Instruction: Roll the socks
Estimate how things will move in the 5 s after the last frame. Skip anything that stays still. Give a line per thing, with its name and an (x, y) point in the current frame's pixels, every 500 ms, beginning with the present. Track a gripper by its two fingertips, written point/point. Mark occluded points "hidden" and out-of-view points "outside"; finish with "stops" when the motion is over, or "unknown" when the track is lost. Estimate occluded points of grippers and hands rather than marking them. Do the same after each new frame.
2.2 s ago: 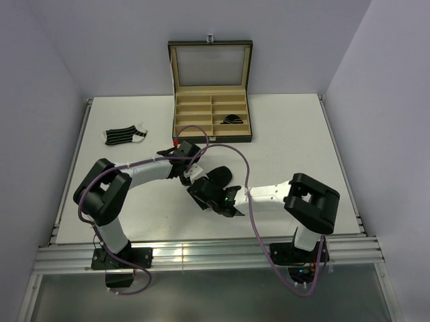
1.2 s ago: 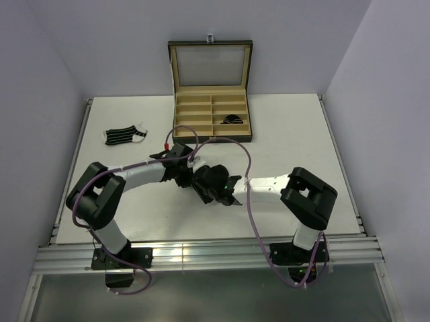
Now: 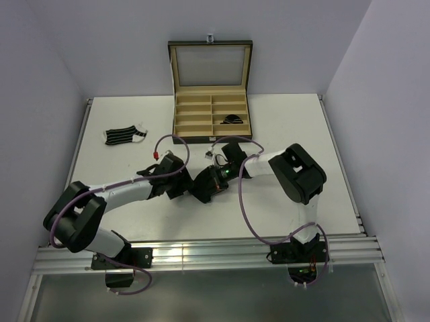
robot's left gripper: (183, 192)/(195, 185) (190, 190)/(197, 186) (198, 184)/(199, 183) (200, 182)/(201, 182) (201, 182)/(202, 182) (201, 182)/(202, 182) (200, 182)/(202, 182) (190, 186)/(204, 180) (186, 187)/(202, 178) (191, 188)/(203, 181) (199, 183)/(199, 183)
robot's right gripper: (203, 197)/(203, 197) (204, 196)/(204, 196) (208, 189)/(214, 188) (202, 191)/(211, 184) (203, 196)/(212, 189) (200, 195)/(209, 188) (207, 192)/(207, 192) (208, 191)/(208, 191) (206, 195)/(207, 194) (207, 194)/(207, 194) (206, 191)/(211, 191)

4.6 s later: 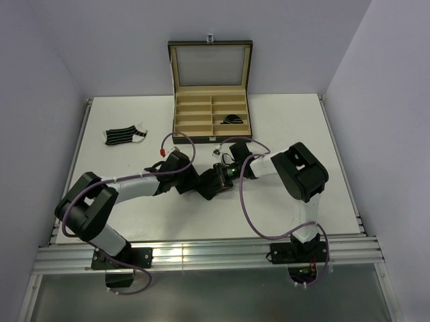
robot's left gripper: (193, 187)/(202, 181) (199, 183)/(199, 183) (201, 182)/(201, 182) (201, 182)/(201, 182) (201, 182)/(201, 182) (191, 185)/(202, 179) (185, 187)/(197, 179) (186, 190)/(196, 182) (189, 191)/(197, 184) (195, 185)/(196, 185) (201, 182)/(202, 182)
robot's right gripper: (207, 194)/(207, 194) (207, 190)/(213, 189) (201, 189)/(209, 182) (203, 196)/(212, 189) (207, 192)/(212, 189) (208, 191)/(209, 191) (204, 193)/(204, 193) (203, 196)/(204, 195) (203, 195)/(203, 196) (203, 195)/(203, 195) (206, 189)/(215, 186)

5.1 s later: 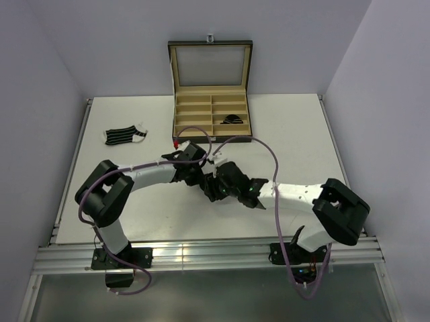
robot's left gripper: (202, 182)/(203, 181) (205, 181)/(205, 181) (205, 181)/(205, 181) (199, 182)/(209, 178) (183, 187)/(199, 178) (181, 187)/(196, 177) (188, 189)/(201, 181) (190, 187)/(204, 178) (197, 182)/(204, 178) (204, 178)/(205, 178) (205, 179)/(206, 178)

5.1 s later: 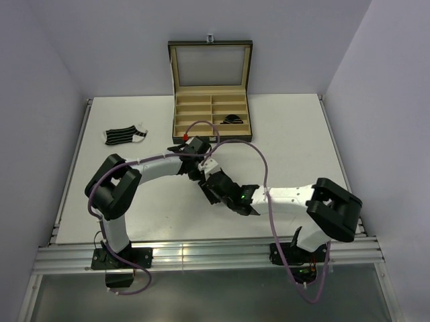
robot's left gripper: (205, 179)/(206, 178) (205, 179)/(206, 179) (197, 183)/(206, 180) (183, 187)/(199, 178) (187, 186)/(201, 178) (192, 184)/(203, 177) (201, 179)/(202, 179) (202, 179)/(203, 178) (202, 179)/(204, 179) (202, 179)/(204, 178) (194, 183)/(206, 177)
robot's right gripper: (207, 191)/(217, 184) (208, 192)/(212, 188) (211, 191)/(211, 191) (207, 192)/(207, 192) (208, 191)/(208, 191) (209, 191)/(209, 191) (210, 189)/(211, 189) (205, 184)/(216, 178) (204, 196)/(215, 187) (211, 191)/(211, 191) (211, 192)/(212, 191)

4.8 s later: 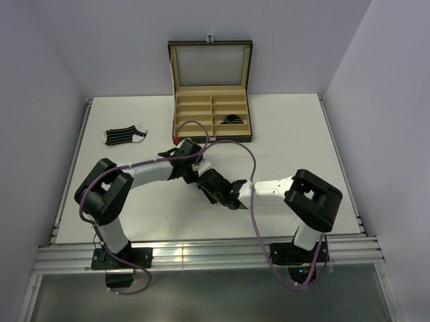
black sock: (207, 187) (206, 187) (206, 187) (206, 187) (204, 185) (203, 185) (202, 185) (203, 186) (211, 193) (223, 143) (229, 125)
robot's left gripper: (199, 180)/(206, 177) (192, 184)/(204, 178) (198, 181)/(201, 179) (200, 180)/(202, 179) (200, 181)/(202, 179) (200, 181)/(203, 179) (201, 180)/(204, 179) (200, 180)/(203, 178) (174, 163)/(187, 153) (127, 143)/(145, 129) (105, 150)/(127, 138)
robot's right gripper: (210, 191)/(211, 191) (210, 193)/(211, 192) (208, 194)/(209, 193) (206, 193)/(216, 187) (199, 190)/(211, 180) (196, 189)/(207, 180) (197, 190)/(207, 182) (201, 187)/(205, 184) (213, 197)/(218, 193) (218, 149)/(224, 147) (232, 124)/(236, 120)

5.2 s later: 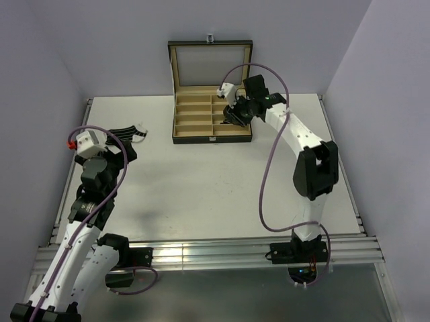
black sock: (232, 117) (234, 122) (234, 126) (233, 129) stops
robot's left gripper: (105, 152)/(127, 140) (106, 152)/(128, 141) (108, 153)/(130, 142) (109, 154)/(131, 143) (109, 154)/(131, 143) (109, 154)/(131, 143) (109, 154)/(131, 143) (109, 153)/(131, 143) (113, 154)/(134, 143) (127, 152)/(147, 140) (124, 130)/(140, 118)
robot's right gripper: (235, 123)/(237, 118) (236, 127)/(237, 122) (236, 131)/(236, 126) (233, 134)/(234, 129) (232, 135)/(233, 121) (233, 132)/(234, 122) (229, 118)/(229, 118) (227, 128)/(227, 128) (233, 115)/(237, 107) (255, 120)/(273, 112) (266, 136)/(289, 136)

